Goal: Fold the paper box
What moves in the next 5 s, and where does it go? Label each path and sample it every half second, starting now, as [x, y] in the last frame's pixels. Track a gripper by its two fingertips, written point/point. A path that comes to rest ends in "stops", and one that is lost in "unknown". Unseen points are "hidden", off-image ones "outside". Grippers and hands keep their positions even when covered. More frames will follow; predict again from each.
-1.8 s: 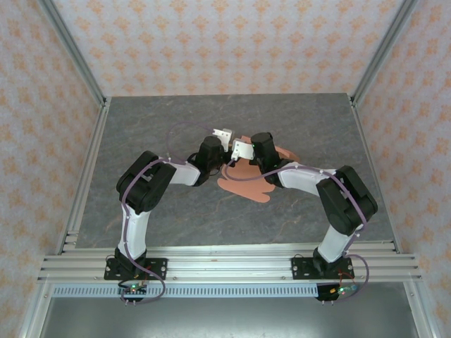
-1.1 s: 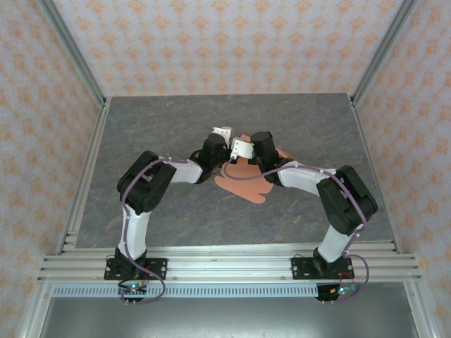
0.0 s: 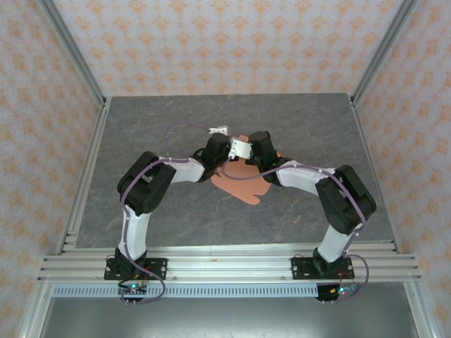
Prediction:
salmon-pink paper box: [248, 166] [244, 165] [249, 170] [251, 173] [251, 174] [251, 174] [251, 175] stops
robot's left gripper: [233, 145]/[236, 145] [228, 142]/[236, 142] [227, 146]/[236, 147] [228, 146]/[238, 150] [230, 143]/[239, 147] [230, 149]/[240, 154] [231, 156]/[237, 159] [233, 155]/[238, 156] [234, 154]/[236, 155] [234, 153]/[235, 154] [231, 152]/[232, 152]

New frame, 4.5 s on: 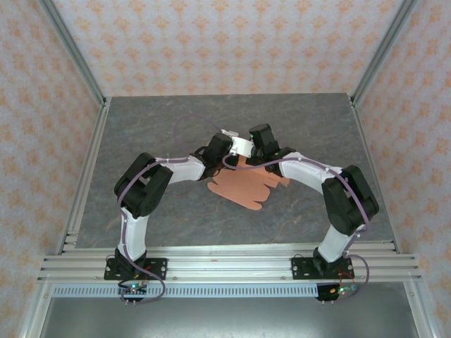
salmon-pink paper box: [249, 176] [247, 175] [246, 174] [240, 171] [238, 170] [236, 171] [234, 173] [233, 173] [234, 171] [235, 168] [236, 166]
robot's left gripper: [234, 153]/[235, 154] [231, 152]/[232, 152] [231, 150]/[232, 150] [223, 150]/[224, 150] [219, 151]/[220, 151] [215, 152]/[217, 152] [215, 154]/[216, 154] [214, 154]/[215, 154] [213, 154]/[215, 154] [214, 154]/[215, 154] [214, 149]/[216, 149]
robot's right gripper: [248, 147]/[248, 147] [247, 146]/[247, 146] [247, 145]/[247, 145] [246, 150]/[248, 144] [249, 142]/[260, 131] [254, 138]/[272, 139] [246, 144]/[259, 149] [247, 147]/[254, 152] [249, 146]/[252, 149] [252, 143]/[260, 152] [262, 164]/[275, 172]

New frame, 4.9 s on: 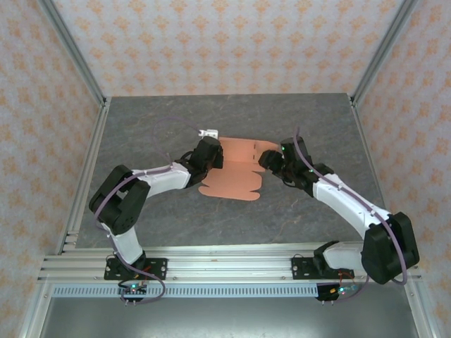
salmon-pink paper box: [236, 166] [236, 164] [236, 163] [235, 164] [234, 166] [231, 165] [227, 162] [225, 161] stops
robot's left gripper: [215, 150]/[216, 150] [214, 146]/[216, 146] [214, 146]/[216, 146] [215, 146]/[216, 146] [213, 150]/[214, 150] [212, 149]/[214, 149] [203, 144]/[204, 144] stops
robot's right gripper: [263, 159]/[276, 167] [255, 164]/[268, 171] [254, 160]/[264, 166] [254, 156]/[261, 159] [245, 161]/[250, 163] [251, 159]/[260, 161] [287, 133]/[300, 135] [266, 137]/[275, 136] [256, 144]/[260, 143] [250, 145]/[253, 144] [247, 145]/[249, 144]

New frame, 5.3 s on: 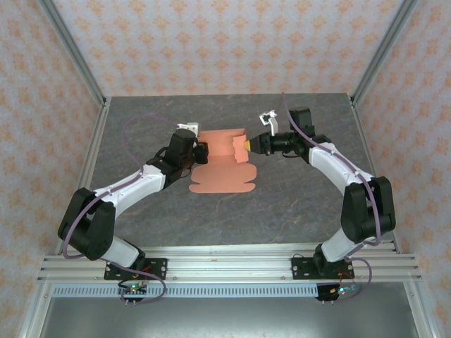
salmon-pink paper box: [222, 161] [224, 160] [224, 160] [224, 159] [224, 159] [227, 157] [230, 155] [232, 153] [233, 153] [233, 155] [233, 157]
robot's right gripper: [245, 145]/[248, 143] [245, 143]/[249, 141] [242, 145]/[247, 143] [240, 145]/[245, 143] [239, 142]/[242, 140] [242, 138]/[244, 137] [244, 135]/[245, 135] [250, 133]/[251, 132] stops

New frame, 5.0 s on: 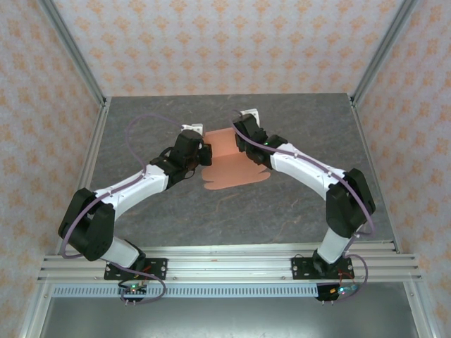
salmon-pink paper box: [233, 157] [230, 160] [227, 166] [221, 186] [226, 190] [233, 189] [234, 188] [234, 188] [235, 188] [233, 186] [231, 183]
robot's left gripper: [207, 148]/[209, 148] [208, 146]/[210, 146] [211, 146]/[212, 146] [208, 172]/[209, 173] [214, 178]/[215, 179] [223, 170]/[229, 178] [225, 168]/[230, 175] [226, 171]/[228, 173] [227, 172]/[228, 173] [227, 171]/[227, 172] [223, 166]/[224, 167]
robot's right gripper: [248, 135]/[253, 134] [240, 139]/[258, 136] [249, 136]/[268, 131] [263, 154]/[282, 152] [268, 163]/[287, 162] [270, 168]/[289, 166] [268, 169]/[287, 168] [266, 170]/[285, 169] [266, 171]/[284, 170] stops

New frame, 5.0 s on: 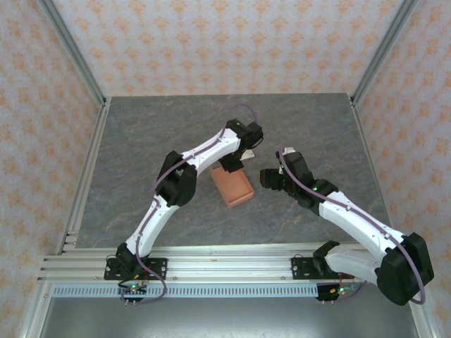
salmon-pink paper box: [231, 183] [230, 179] [230, 175] [232, 176] [231, 174] [235, 174] [240, 177] [240, 177] [238, 176] [229, 174] [219, 172]
robot's left gripper: [223, 166]/[224, 167] [222, 162]/[223, 162] [222, 158]/[223, 160] [223, 159]/[225, 162] [222, 156]/[223, 158] [229, 156]/[231, 160] [237, 158]/[242, 168] [237, 128]/[247, 140] [181, 139]/[198, 141] [147, 171]/[165, 167] [162, 196]/[174, 193]
robot's right gripper: [265, 173]/[282, 172] [267, 177]/[285, 176] [268, 177]/[285, 176] [267, 177]/[285, 176] [267, 177]/[285, 177] [270, 178]/[287, 177] [273, 179]/[291, 179] [263, 183]/[281, 185] [243, 182]/[256, 185] [218, 195]/[231, 196] [245, 154]/[260, 156]

